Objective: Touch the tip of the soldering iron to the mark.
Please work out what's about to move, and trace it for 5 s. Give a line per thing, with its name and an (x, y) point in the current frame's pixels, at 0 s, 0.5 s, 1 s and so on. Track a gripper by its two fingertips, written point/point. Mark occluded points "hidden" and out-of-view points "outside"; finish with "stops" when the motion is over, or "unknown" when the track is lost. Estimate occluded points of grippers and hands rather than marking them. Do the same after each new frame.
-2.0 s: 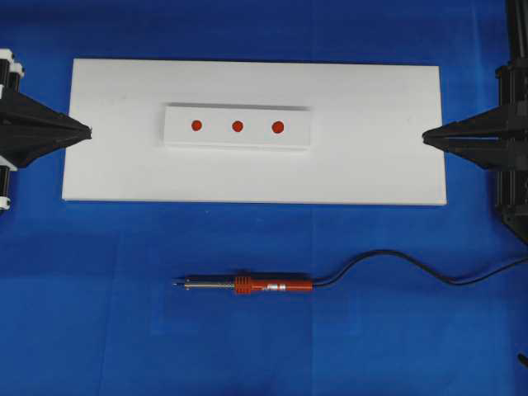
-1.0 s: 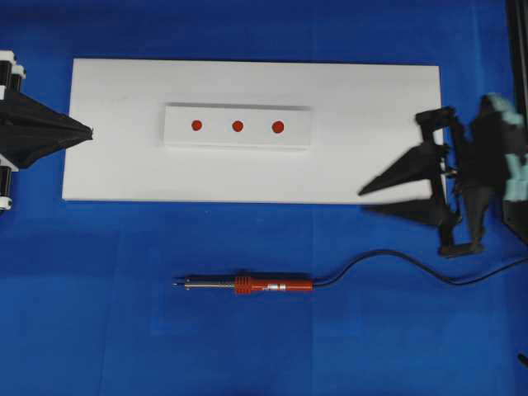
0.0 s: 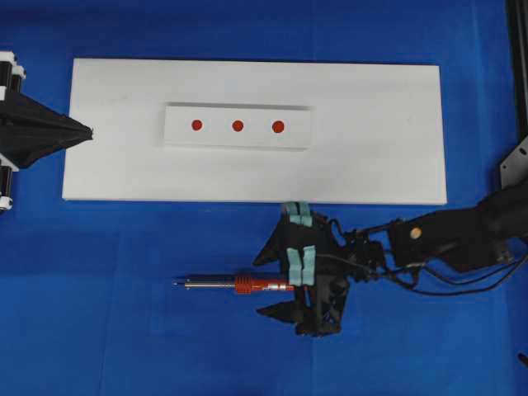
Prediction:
red-handled soldering iron: (246, 285) (246, 285) (245, 283) (246, 277) (256, 284) (257, 256) (259, 216) (266, 134) (273, 89) (304, 99) (313, 102)
robot's right gripper: (259, 318)/(260, 266) (256, 310)/(262, 263) (262, 292)/(264, 275) (263, 289)/(264, 282) (273, 294)/(272, 286) (276, 288)/(275, 280) (274, 219)/(274, 211) (282, 129)/(283, 121) (287, 97)/(288, 90) (320, 109)/(321, 101) (321, 108)/(322, 101)

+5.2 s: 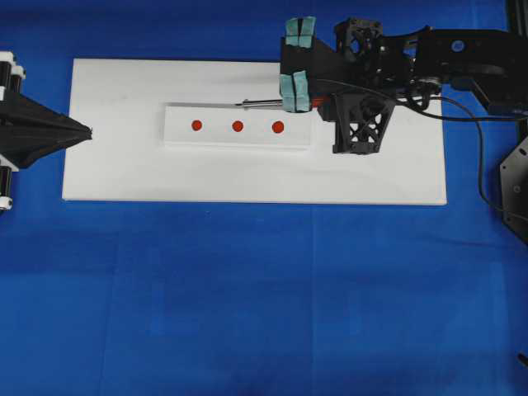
red-handled soldering iron: (312, 102) (285, 111) (263, 118) (264, 121) (265, 123) (266, 123) (266, 122) (266, 121) (263, 114) (267, 102) (284, 104)
robot's right gripper: (318, 109)/(319, 102) (299, 114)/(300, 107) (273, 123)/(274, 116) (275, 127)/(276, 120) (277, 129)/(278, 122) (278, 126)/(279, 120) (278, 126)/(279, 119) (278, 126)/(279, 119) (275, 123)/(276, 116) (283, 105)/(283, 97) (286, 106)/(287, 98)

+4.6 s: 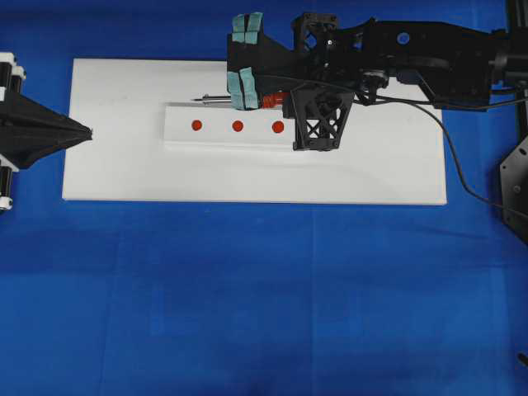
red-handled soldering iron: (269, 101) (288, 104) (305, 107) (312, 107) (309, 113) (307, 119) (306, 120) (305, 120) (305, 120) (306, 117) (309, 93)
robot's right gripper: (283, 105)/(284, 97) (292, 107)/(293, 99) (325, 113)/(325, 105) (325, 112)/(326, 105) (324, 118)/(325, 111) (319, 125)/(319, 118) (319, 125)/(319, 119) (319, 125)/(319, 119) (319, 125)/(319, 119) (319, 125)/(320, 118) (324, 94)/(325, 86)

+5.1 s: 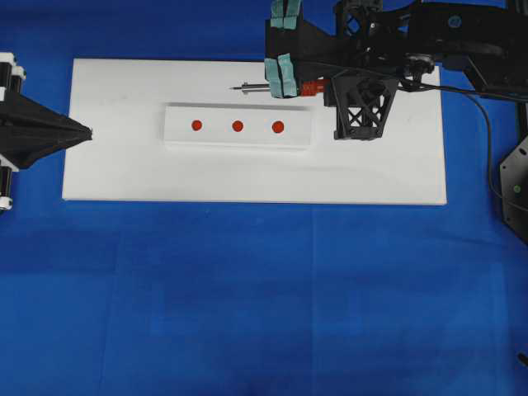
red-handled soldering iron: (310, 87) (337, 93) (353, 96) (363, 102) (358, 112) (351, 118) (351, 121) (351, 122) (351, 123) (351, 123) (351, 118)
robot's right gripper: (325, 93)/(326, 85) (349, 98)/(350, 90) (376, 103)/(377, 95) (376, 104)/(377, 96) (372, 121)/(373, 114) (362, 122)/(363, 116) (366, 127)/(367, 120) stops

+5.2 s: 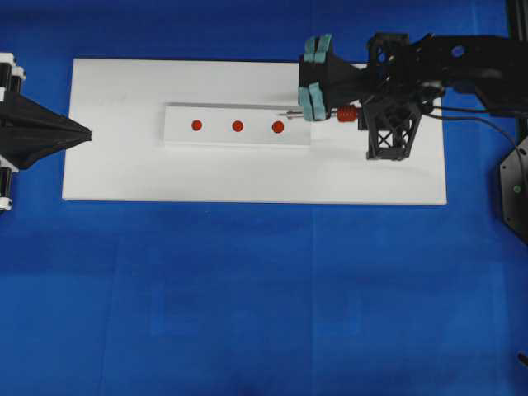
red-handled soldering iron: (351, 113) (360, 95) (355, 120) (354, 202) (344, 234) (294, 245) (246, 249) (242, 255) (239, 265) (237, 275) (237, 278)
robot's left gripper: (90, 128)/(89, 135) (90, 129)/(89, 136) (90, 129)/(89, 135) (90, 129)/(89, 136) (90, 129)/(89, 136) (85, 127)/(84, 134) (78, 125)/(77, 132) stops
robot's right gripper: (364, 120)/(365, 113) (375, 101)/(376, 93) (370, 126)/(371, 119) (374, 219)/(375, 211) (368, 240)/(370, 231) (311, 249)/(312, 241) (259, 252)/(260, 244) (256, 266)/(257, 258) (254, 277)/(255, 270) (251, 283)/(251, 276) (250, 290)/(252, 270)

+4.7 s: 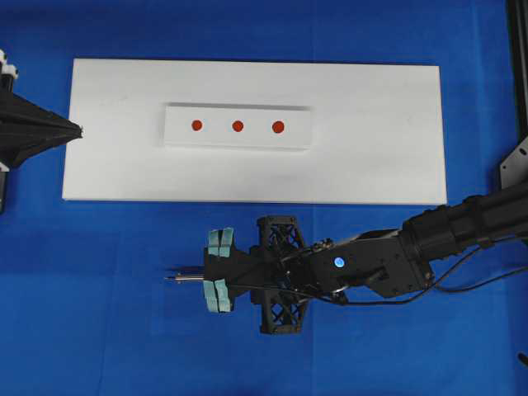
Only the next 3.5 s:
robot's right gripper: (251, 285)/(252, 278) (247, 305)/(252, 254) (252, 296)/(258, 240) (259, 278)/(267, 218) (249, 159)/(264, 104) (305, 133)/(321, 75) (416, 128)/(430, 67) (452, 145)/(463, 89)

